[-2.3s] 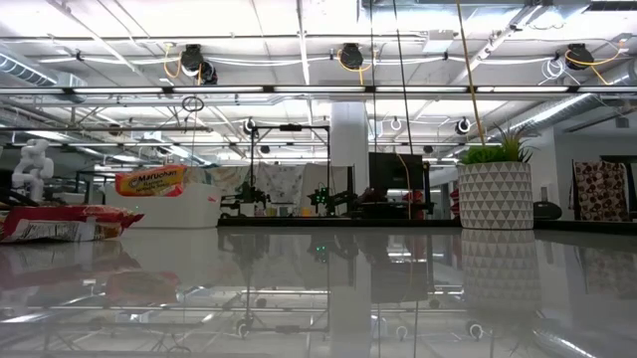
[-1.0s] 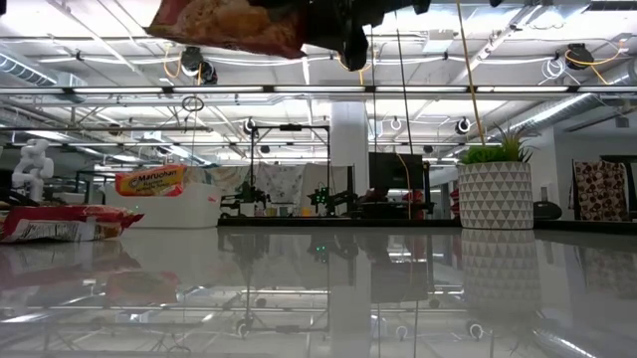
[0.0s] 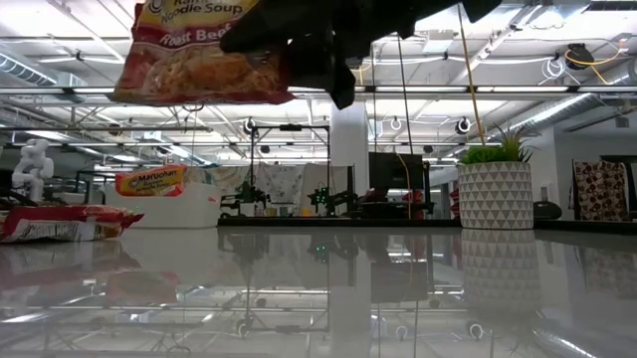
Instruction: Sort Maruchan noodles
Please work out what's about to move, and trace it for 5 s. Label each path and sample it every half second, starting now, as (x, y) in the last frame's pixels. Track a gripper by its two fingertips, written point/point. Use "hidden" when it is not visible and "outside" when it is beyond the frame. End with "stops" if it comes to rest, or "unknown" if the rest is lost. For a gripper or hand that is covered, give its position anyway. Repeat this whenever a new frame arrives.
red roast beef ramen packet: (205, 40) (206, 41) (208, 42) (207, 34) (180, 25) (80, 17) (37, 38) (12, 68) (5, 76) (3, 86) (2, 95)
robot's left gripper: outside outside (228, 30)/outside (222, 21)/outside (201, 17)/outside outside (14, 17)/outside outside outside outside outside
robot's right gripper: (227, 40)/(240, 70) (228, 44)/(240, 72) (230, 50)/(243, 72) (223, 32)/(236, 53) (227, 11)/(245, 37) outside outside outside outside outside outside

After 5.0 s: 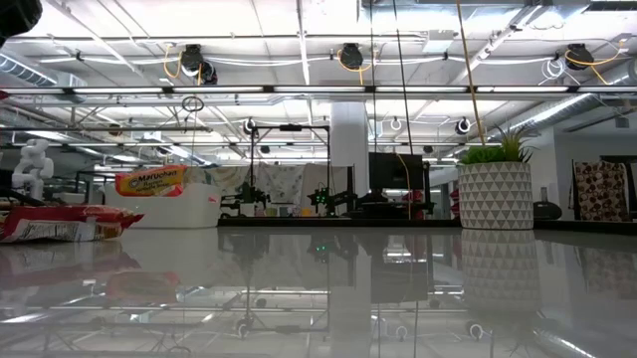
red roast beef ramen packet: (2, 95) (3, 119) stops
robot's right gripper: outside outside/(234, 1) (102, 2)/(141, 38) (117, 100)/(154, 117) (128, 154)/(163, 159) (130, 206)/(159, 207) (124, 243)/(149, 239) (115, 241)/(133, 240) (122, 220)/(142, 239) (137, 251)/(159, 270) (148, 271)/(172, 287)

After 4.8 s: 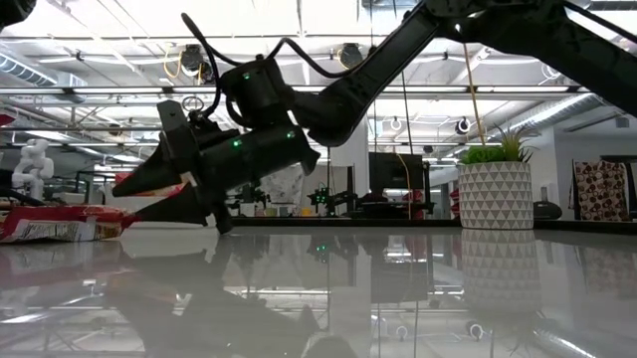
red ramen packet with white back label: (66, 224) (66, 224) (67, 223) (75, 218) (110, 185) (131, 179) (152, 180) (181, 172) (202, 166) (218, 151) (233, 135)
robot's left gripper: outside outside outside outside outside (25, 53)/outside (74, 34)/(32, 28) (139, 101)/(115, 132) (169, 113)/(181, 135) (192, 121)/(220, 133) (201, 117)/(218, 126)
robot's right gripper: (141, 259)/(163, 278) (151, 280)/(175, 293) (158, 286)/(172, 291) (164, 229)/(164, 229) (174, 139)/(174, 139) (178, 124)/(178, 124) (204, 143)/(204, 143) (212, 107)/(212, 107) (230, 103)/(230, 103) (225, 79)/(225, 79) (224, 71)/(224, 71)

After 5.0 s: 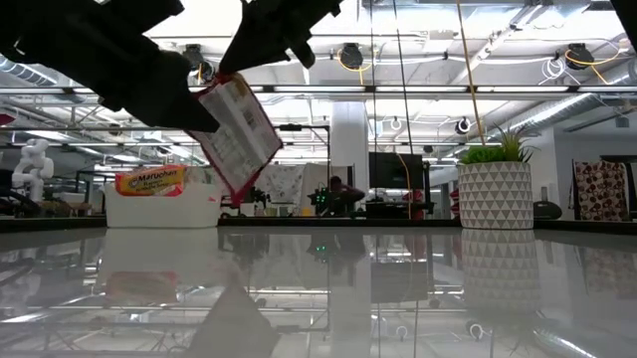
red ramen packet with white back label: (233, 135) (234, 120) (217, 88) (200, 51) (207, 17) hidden hidden hidden hidden hidden hidden
robot's left gripper: (201, 117)/(218, 126) (205, 105)/(209, 109) (189, 51)/(189, 56) (157, 13)/(150, 25) outside outside outside outside outside outside outside
robot's right gripper: (224, 71)/(224, 71) (229, 69)/(229, 69) outside/(241, 8) outside/(254, 0) outside outside outside/(262, 27) outside outside outside outside

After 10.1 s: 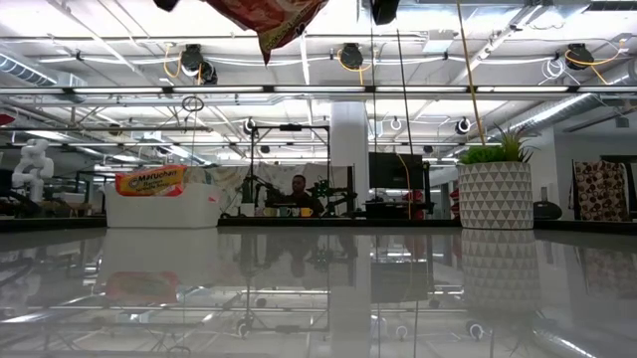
red ramen packet with white back label: (261, 3) (261, 3) (261, 3) (257, 1) (214, 5) (111, 19) (28, 20) (6, 85) (0, 42) hidden hidden

